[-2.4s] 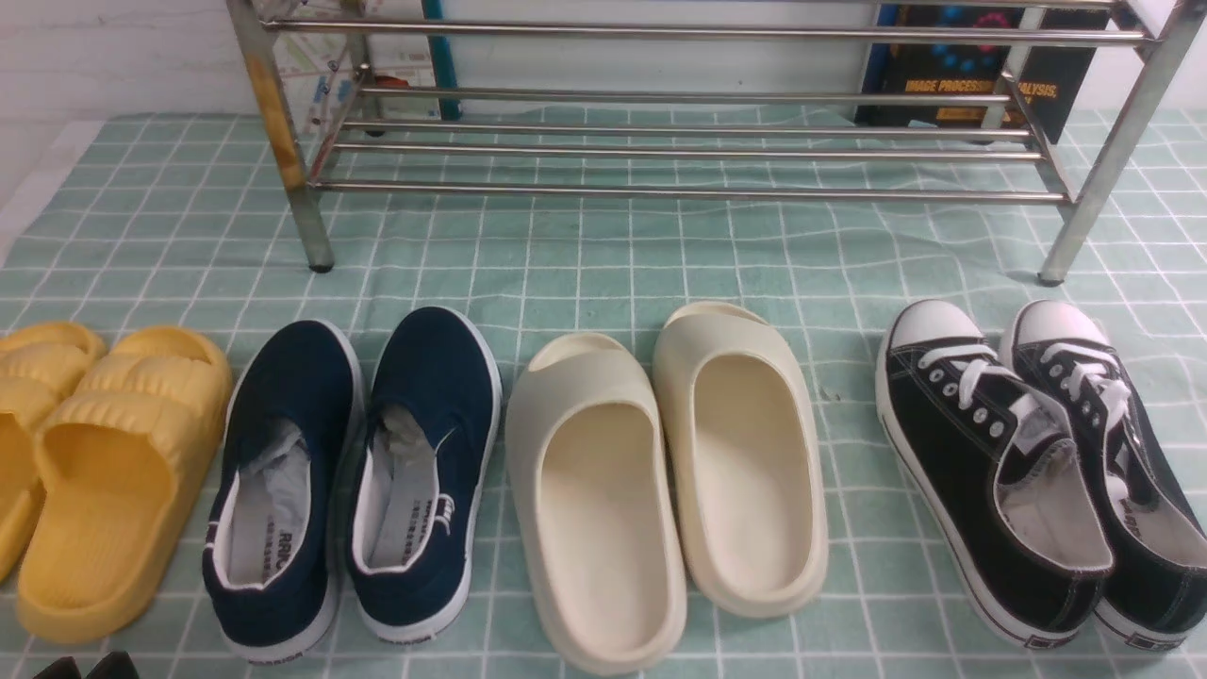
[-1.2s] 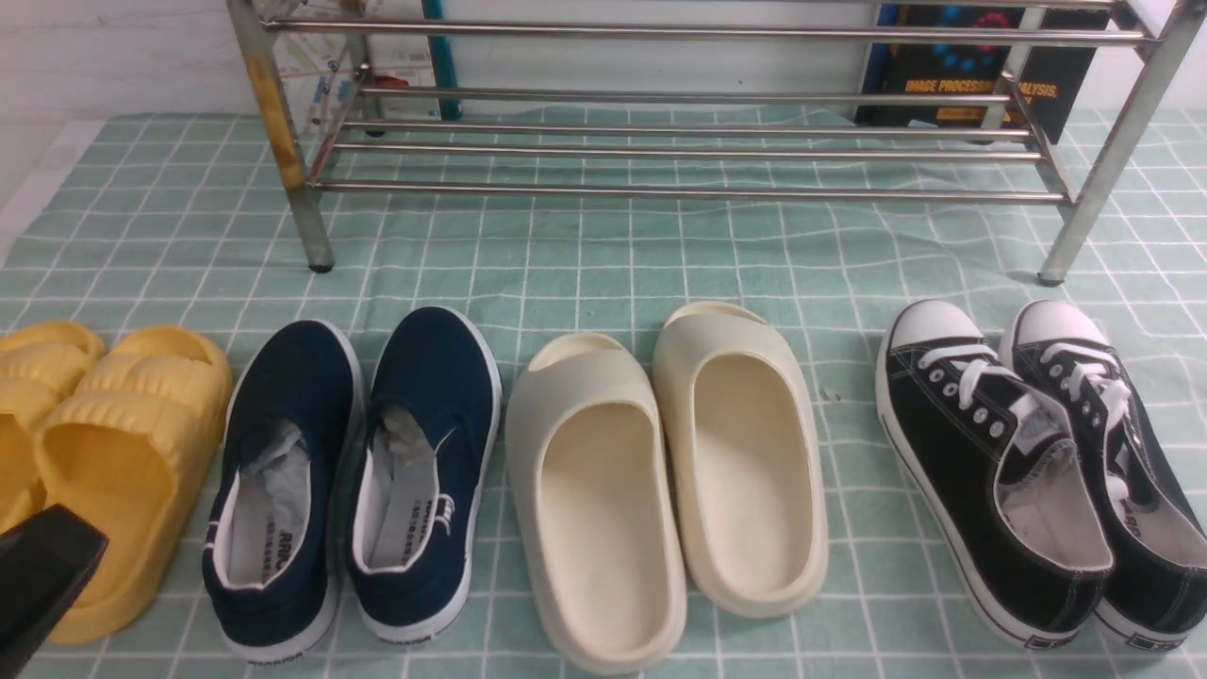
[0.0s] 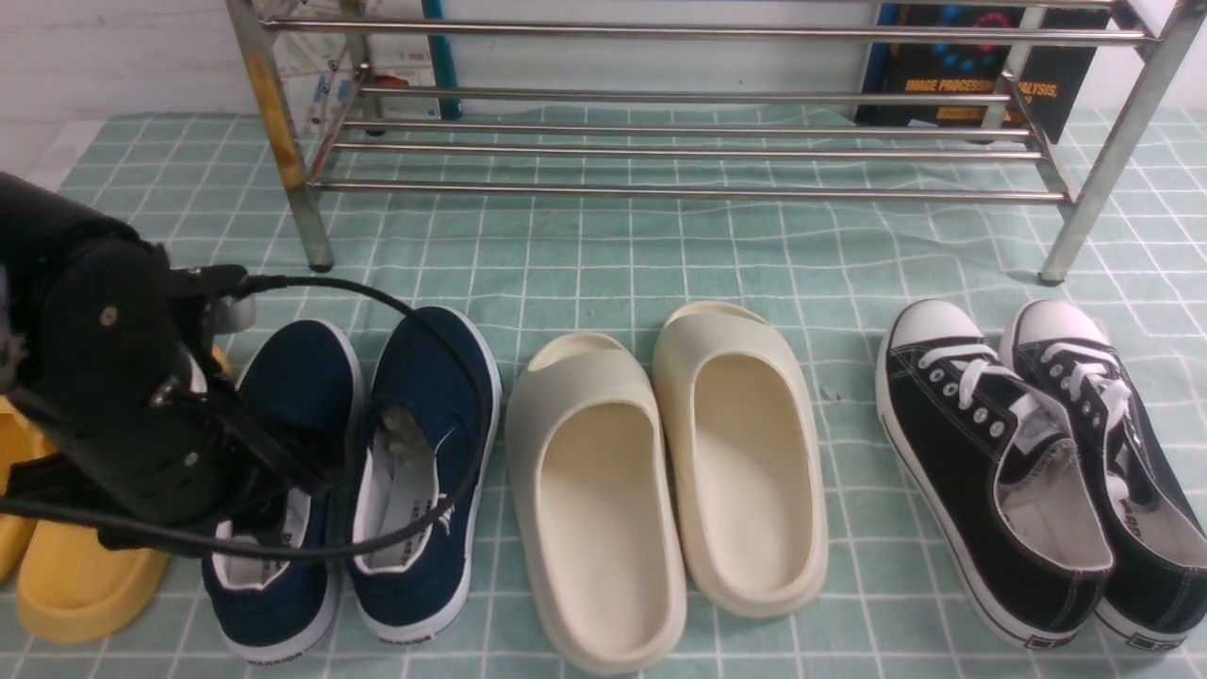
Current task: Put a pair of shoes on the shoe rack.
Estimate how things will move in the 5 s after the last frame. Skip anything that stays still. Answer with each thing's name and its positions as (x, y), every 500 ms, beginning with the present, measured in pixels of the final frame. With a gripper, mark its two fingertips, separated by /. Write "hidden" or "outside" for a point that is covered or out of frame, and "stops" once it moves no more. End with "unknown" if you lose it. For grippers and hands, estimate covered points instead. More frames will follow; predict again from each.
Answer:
navy slip-on shoe: (287, 490) (287, 490) (287, 490) (298, 464) (357, 331) (388, 212) (394, 161) (401, 164) (399, 174) stops
robot's left gripper: (210, 540)/(278, 532) (174, 541)/(244, 523) (210, 550)/(271, 534) (228, 532)/(234, 531) (287, 389)/(293, 388) (365, 210)/(370, 209) (379, 169)/(383, 168) (374, 169)/(385, 165) (344, 140)/(383, 127) (284, 48)/(284, 48) (394, 274)/(394, 274)

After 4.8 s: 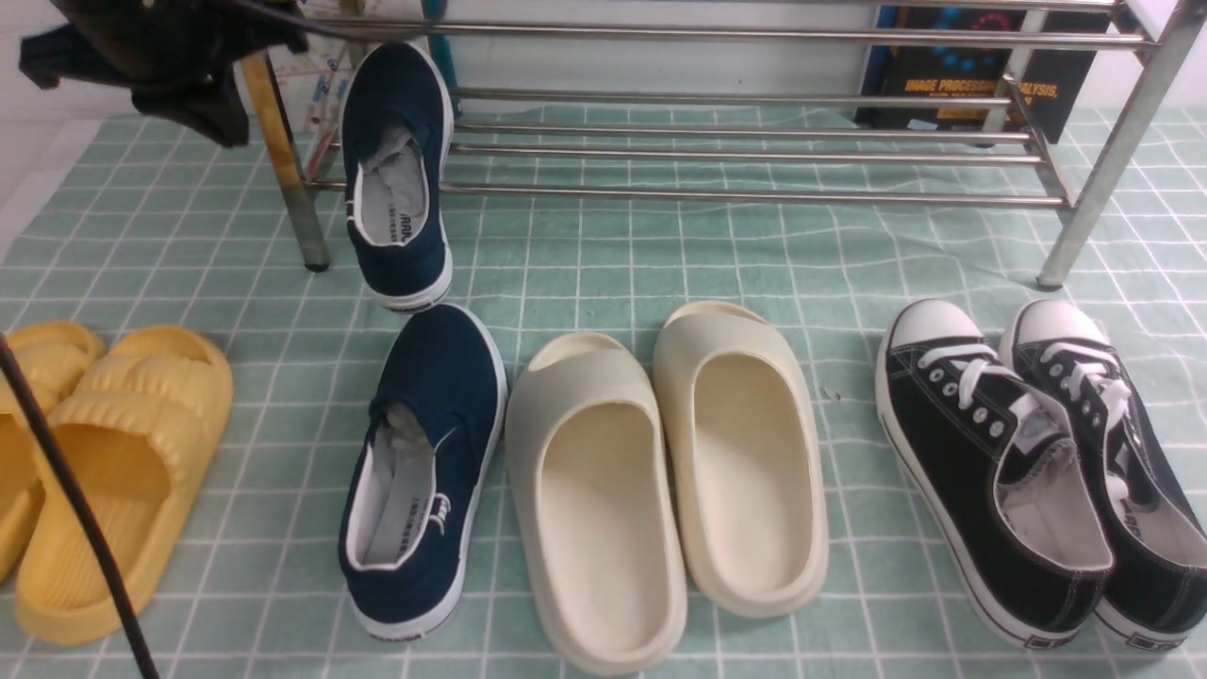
navy slip-on shoe: (398, 175) (398, 175) (400, 158) (396, 137) (389, 125) stops
navy slip-on shoe: (422, 471) (422, 471) (422, 471) (422, 471) (422, 471) (422, 471) (422, 471) (422, 471) (425, 457) (437, 410) (484, 270)
robot's left gripper: (276, 128)/(276, 128) (416, 294)/(416, 294) (417, 278)/(417, 278) (396, 148)/(396, 148) (362, 173)/(365, 173) (282, 151)/(345, 146) (274, 396)/(330, 388) (367, 516)/(415, 512) (345, 544)/(389, 541) (389, 431)/(391, 431) (475, 247)/(477, 247)

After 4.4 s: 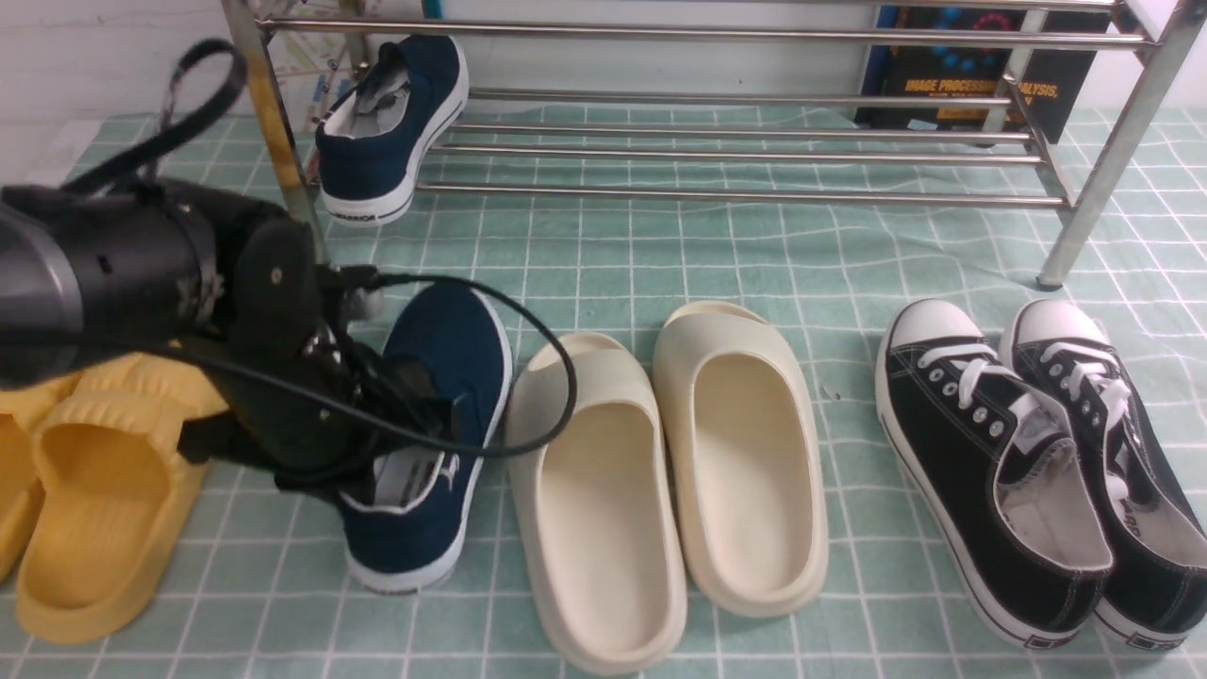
navy slip-on shoe: (428, 438) (474, 298) (521, 158) (488, 145) (483, 147) (483, 147) (483, 147) (490, 133) (499, 115) stops
robot's left gripper: (376, 496)/(377, 496) (462, 260)/(463, 260) (490, 201)/(491, 201) (459, 166)/(472, 165) (434, 151)/(470, 149) (372, 47)/(393, 46) (433, 239)/(433, 239) (472, 228)/(472, 228) (483, 146)/(483, 146) (434, 128)/(465, 125) (201, 10)/(246, 8)

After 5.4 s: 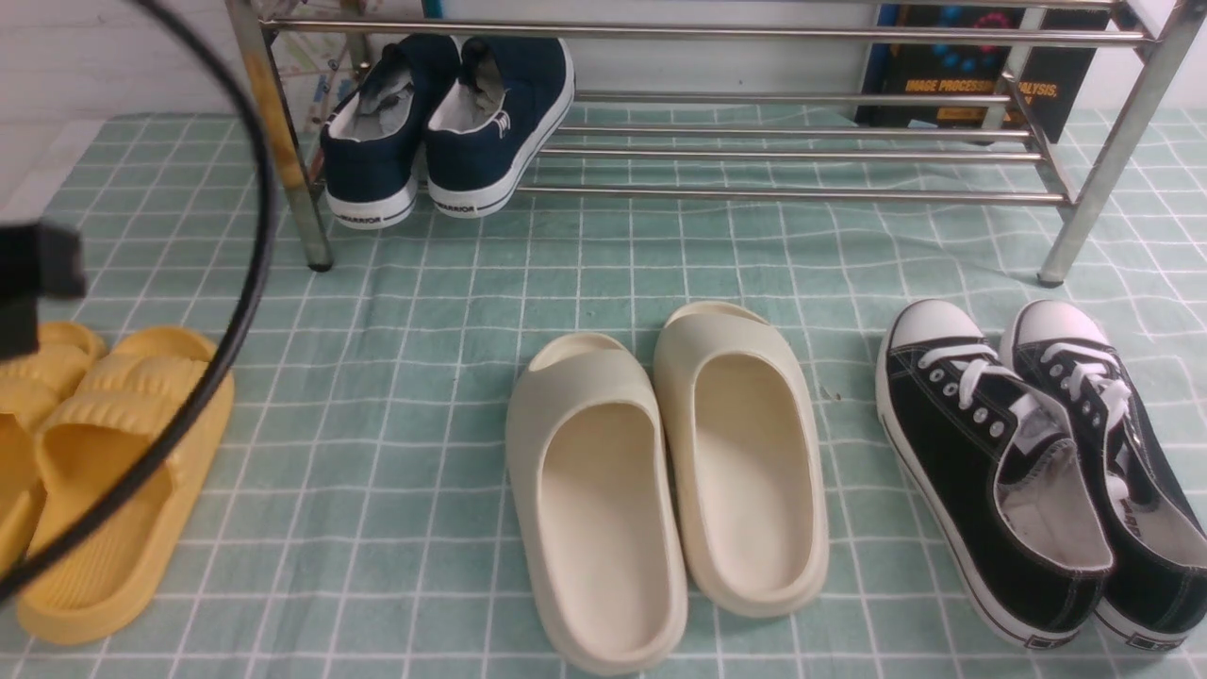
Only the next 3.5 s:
robot's left gripper: (19, 307)/(20, 307) outside outside (31, 622)/(31, 622) outside outside stops

